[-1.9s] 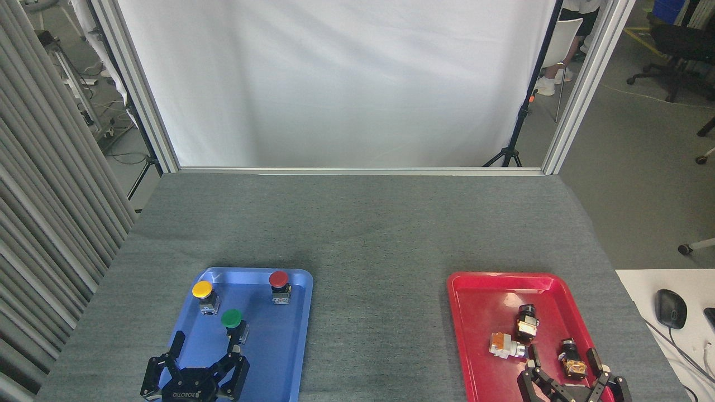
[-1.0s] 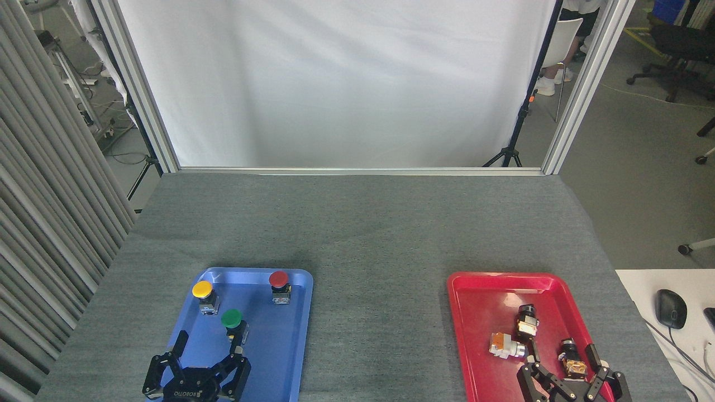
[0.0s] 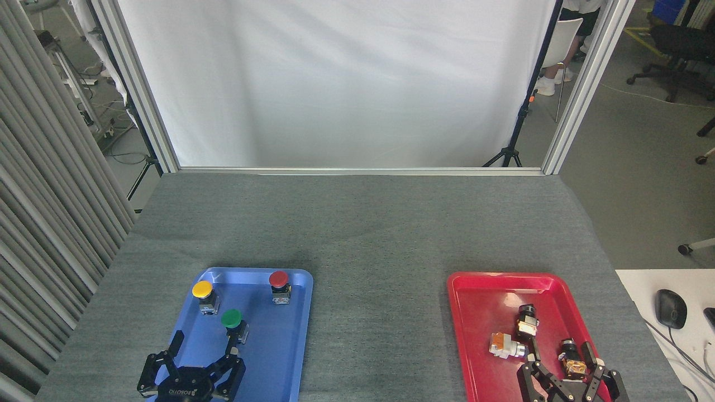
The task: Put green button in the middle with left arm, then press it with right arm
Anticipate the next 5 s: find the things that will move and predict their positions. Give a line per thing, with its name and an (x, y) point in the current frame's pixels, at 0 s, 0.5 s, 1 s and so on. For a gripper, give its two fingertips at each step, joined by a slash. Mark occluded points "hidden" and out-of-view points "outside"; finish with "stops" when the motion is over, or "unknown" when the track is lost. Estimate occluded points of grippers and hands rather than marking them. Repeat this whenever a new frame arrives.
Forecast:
green push button: (235, 326) (235, 326) (235, 326) (235, 326) (235, 326) (235, 326) (235, 326) (251, 320) (359, 306) (402, 325) (403, 335)
robot's left gripper: (181, 329)/(230, 330) (183, 329)/(232, 330) (184, 329)/(232, 330) (184, 329)/(232, 330) (202, 331)/(247, 332) (206, 325)/(248, 326) (218, 316)/(245, 316) (250, 313)/(250, 313) (358, 288)/(358, 288) (408, 312)/(408, 312) (406, 321)/(412, 327)
robot's right gripper: (584, 345)/(533, 342) (587, 346)/(534, 343) (589, 345)/(535, 342) (592, 343)/(537, 341) (585, 344)/(531, 340) (593, 346)/(538, 339) (590, 335)/(535, 330) (562, 328)/(510, 327) (552, 327)/(502, 327) (552, 333)/(503, 333) (549, 334)/(500, 334)

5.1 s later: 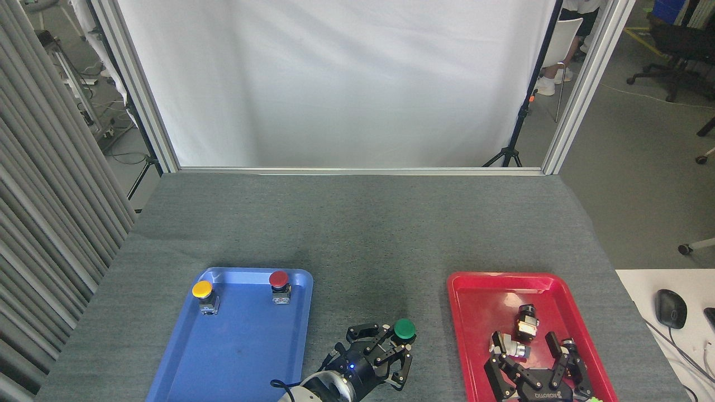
robot's left gripper: (401, 319)/(414, 331) (390, 312)/(425, 341) (275, 303)/(321, 316) (176, 324)/(225, 323) (170, 321)/(219, 319) (166, 317)/(215, 314) (167, 317)/(216, 315) (167, 315)/(216, 313) (161, 318)/(211, 315) (158, 322)/(207, 319) (160, 328)/(209, 325)
robot's right gripper: (548, 333)/(499, 334) (549, 337)/(500, 338) (525, 325)/(484, 329) (427, 318)/(427, 318) (398, 316)/(398, 316) (396, 326)/(396, 326) (398, 330)/(398, 330) (413, 307)/(406, 309) (534, 331)/(484, 335) (571, 346)/(518, 346) (572, 342)/(519, 341)

